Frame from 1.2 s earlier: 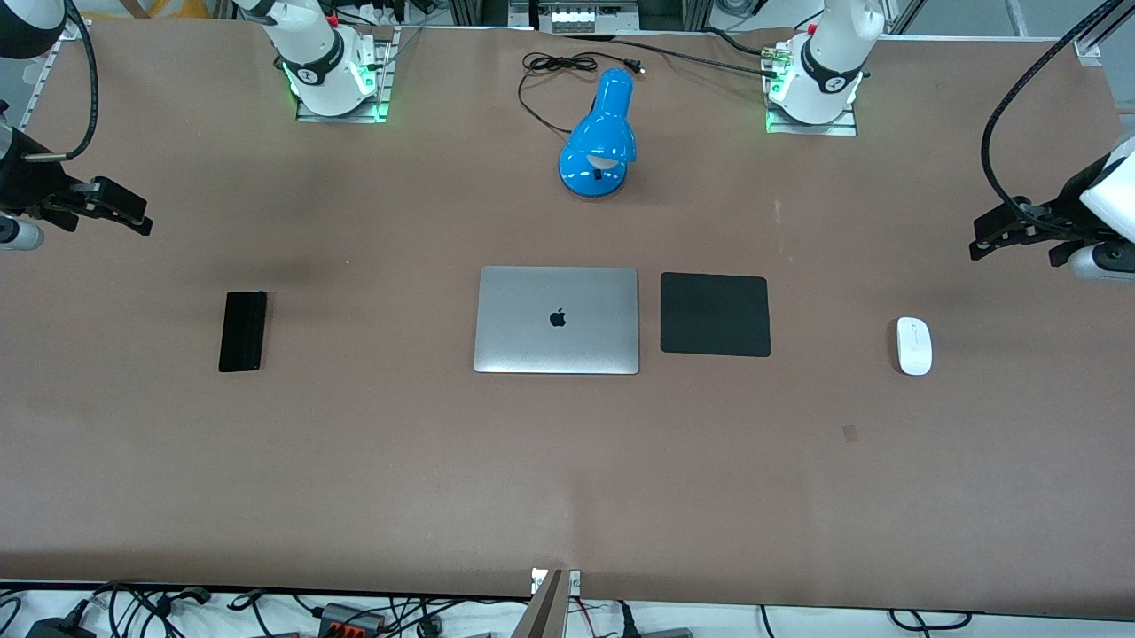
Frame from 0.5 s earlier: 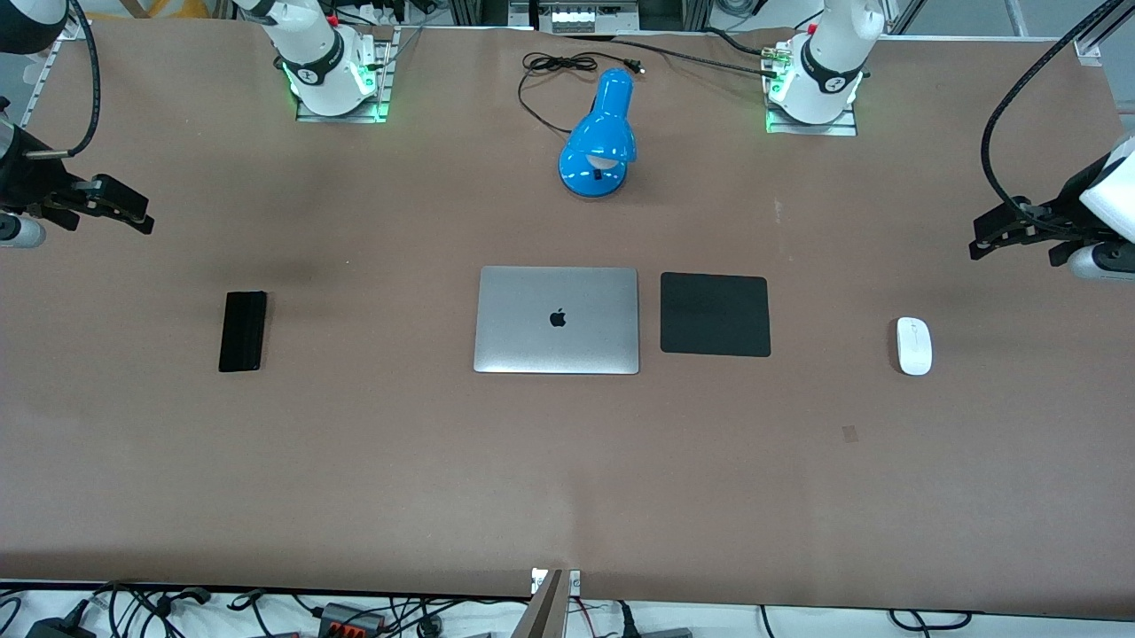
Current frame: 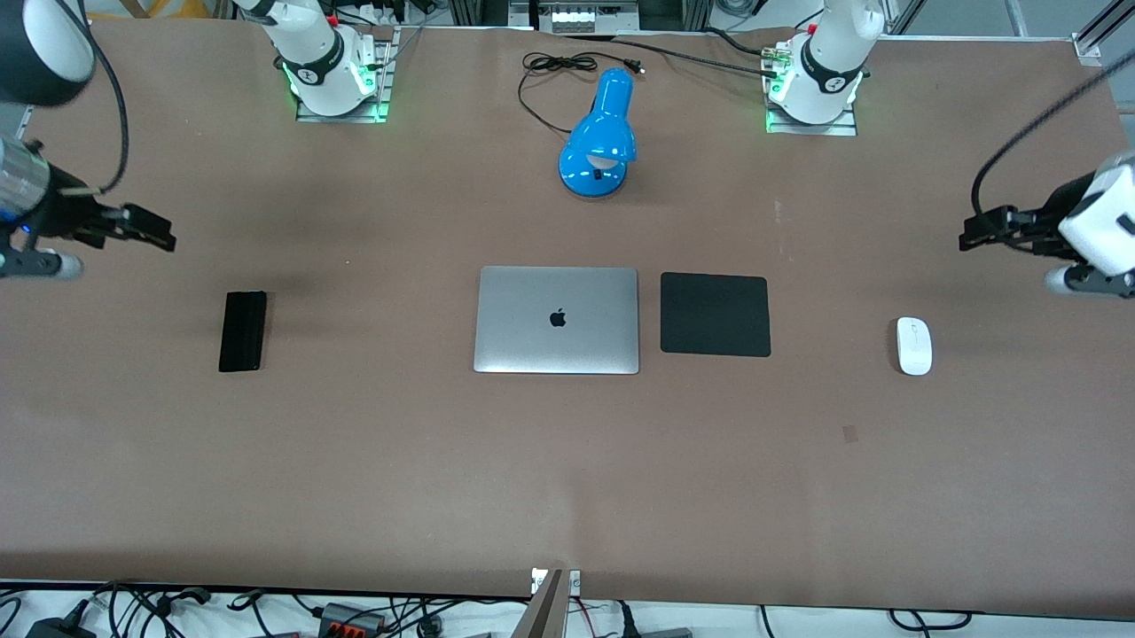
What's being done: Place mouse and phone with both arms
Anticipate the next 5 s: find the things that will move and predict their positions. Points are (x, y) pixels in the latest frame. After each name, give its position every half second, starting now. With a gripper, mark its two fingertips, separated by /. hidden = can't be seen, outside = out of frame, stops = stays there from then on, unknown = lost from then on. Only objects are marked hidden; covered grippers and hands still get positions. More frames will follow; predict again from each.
black phone: (243, 331) (243, 331) (243, 331) (243, 331) (243, 331) (243, 331) (243, 331) (243, 331) (276, 331) (330, 329) (383, 328)
white computer mouse: (913, 346) (913, 346) (913, 346) (913, 346) (913, 346) (912, 346) (913, 350) (877, 343) (828, 332) (784, 325) (739, 318)
robot's left gripper: (963, 244)/(1030, 249) (955, 318)/(1012, 317) (919, 358)/(970, 361) (904, 353)/(952, 359) (891, 343)/(937, 350) (889, 342)/(931, 348) (894, 345)/(924, 349) (872, 341)/(904, 347) (771, 321)/(803, 322) (717, 319)/(746, 318) (710, 314)/(738, 313)
robot's right gripper: (105, 244)/(170, 246) (144, 293)/(202, 296) (182, 312)/(231, 315) (197, 316)/(244, 320) (209, 324)/(253, 329) (219, 328)/(263, 331) (222, 330)/(266, 331) (224, 331)/(261, 332) (223, 334)/(261, 334) (293, 341)/(331, 338) (367, 332)/(405, 332)

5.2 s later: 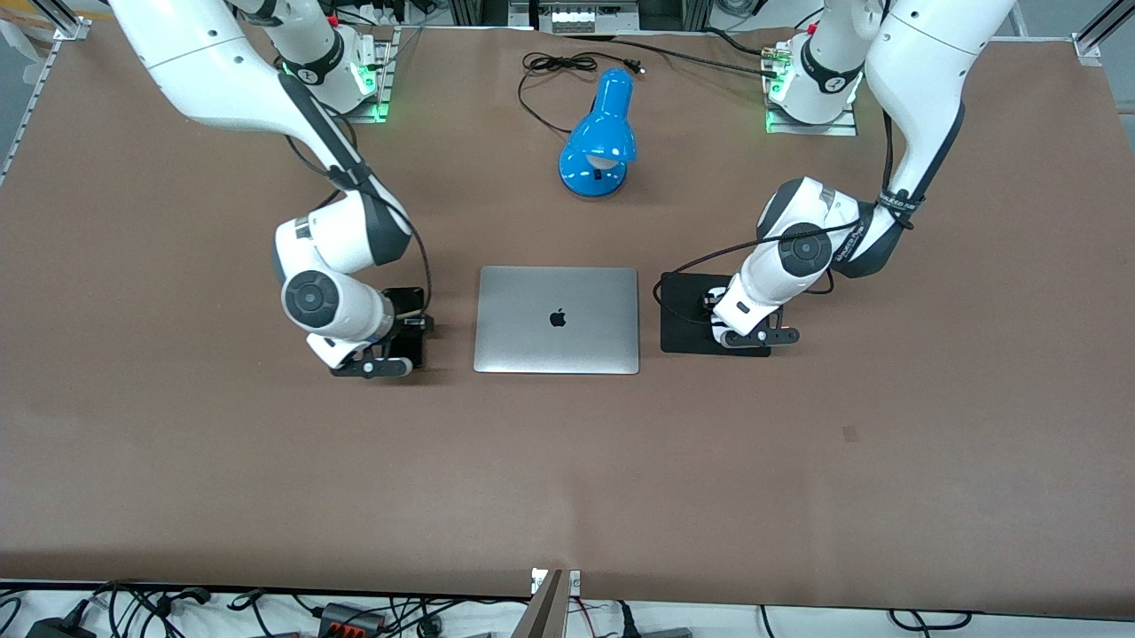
black phone: (403, 328) (424, 322) (434, 320) stops
robot's left gripper: (708, 314)/(740, 312) (706, 316)/(750, 313) (766, 312)/(821, 307) (874, 299)/(940, 301) (938, 270)/(1003, 271) (963, 261)/(1038, 268) (959, 251)/(1031, 258) stops
robot's right gripper: (382, 329)/(419, 329) (409, 323)/(445, 321) (413, 322)/(450, 321) (420, 319)/(458, 319) (403, 329)/(451, 330) (324, 347)/(382, 349) (179, 341)/(243, 346) (48, 317)/(120, 322) (46, 281)/(119, 284) (71, 232)/(141, 235) (72, 222)/(142, 224)

